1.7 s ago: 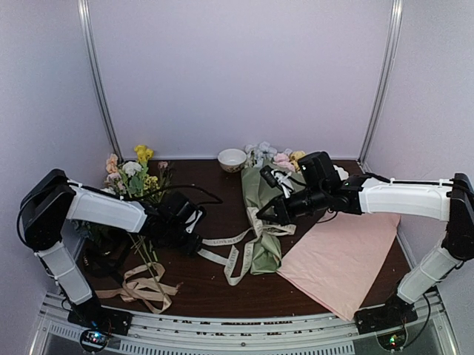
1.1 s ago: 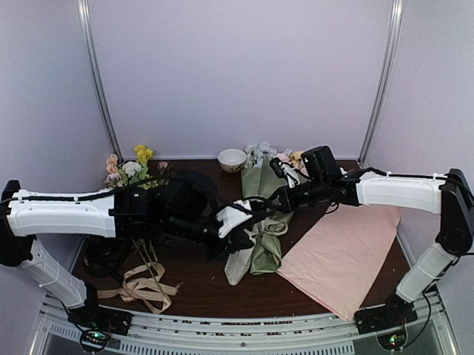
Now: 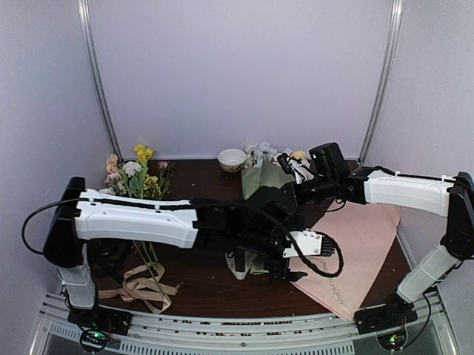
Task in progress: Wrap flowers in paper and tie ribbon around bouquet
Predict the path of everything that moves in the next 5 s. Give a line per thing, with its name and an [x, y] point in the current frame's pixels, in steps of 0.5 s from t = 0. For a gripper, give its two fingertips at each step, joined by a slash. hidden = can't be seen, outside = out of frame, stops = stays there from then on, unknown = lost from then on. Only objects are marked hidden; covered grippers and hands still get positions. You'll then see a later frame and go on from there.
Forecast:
robot's left gripper: [308, 234]/[305, 272] [238, 200]/[253, 223] [262, 201]/[270, 216] [262, 211]/[262, 211] [258, 213]/[258, 213] [237, 208]/[244, 213] [228, 202]/[241, 220] [262, 206]/[264, 229] [265, 216]/[265, 232] [267, 215]/[268, 223] [268, 219]/[268, 219]
robot's right gripper: [271, 200]/[272, 200] [264, 207]/[264, 207] [262, 208]/[262, 208] [264, 206]/[270, 204] [270, 224]/[278, 222] [276, 224]/[277, 224] [275, 225]/[275, 225] [273, 224]/[273, 223] [273, 223]/[273, 223] [272, 225]/[273, 225] [274, 224]/[278, 223]

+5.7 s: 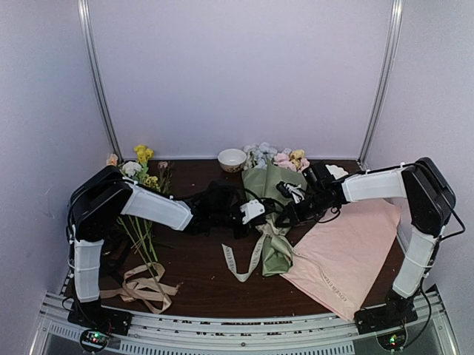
cream printed ribbon: [278, 253] [278, 253] [277, 253] [276, 252] [275, 252] [273, 251] [272, 250] [272, 249] [270, 248] [267, 248] [265, 248]
robot's left gripper: [265, 222]/[265, 222] [265, 221]/[265, 221] [264, 221]/[264, 222] [262, 222]/[262, 222] [259, 224]/[259, 225] [252, 218]/[255, 235] [238, 221]/[241, 236] [238, 226]/[238, 227] [222, 234]/[222, 234] stops
robot's right gripper: [276, 225]/[278, 224] [269, 225]/[271, 225] [266, 233]/[271, 231] [268, 233]/[268, 233] [270, 226]/[271, 226] [271, 224]/[272, 224] [273, 220]/[273, 220] [275, 218]/[275, 218] [315, 223]/[316, 223] [284, 215]/[292, 215] [267, 223]/[269, 223]

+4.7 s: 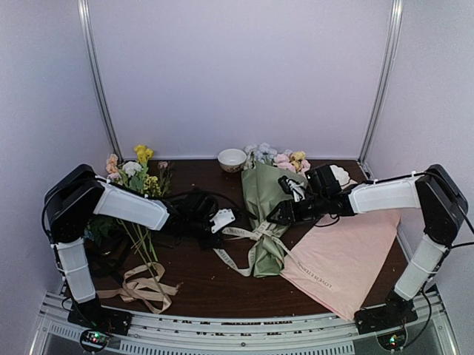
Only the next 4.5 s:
robot's left gripper: [221, 235]/[221, 235] [220, 235]/[220, 235] [219, 236]/[219, 236] [214, 239]/[214, 239] [215, 240]/[215, 240] [203, 232]/[216, 253] [147, 178]/[173, 186] [91, 197]/[119, 195] [90, 200]/[118, 199] [88, 194]/[115, 193]
robot's right gripper: [267, 219]/[278, 219] [279, 219]/[279, 219] [317, 239]/[318, 239] [321, 235]/[321, 235] [329, 235]/[329, 235] [330, 218]/[351, 226] [358, 175]/[381, 183] [374, 193]/[399, 203] [377, 190]/[401, 203] [371, 189]/[396, 198]

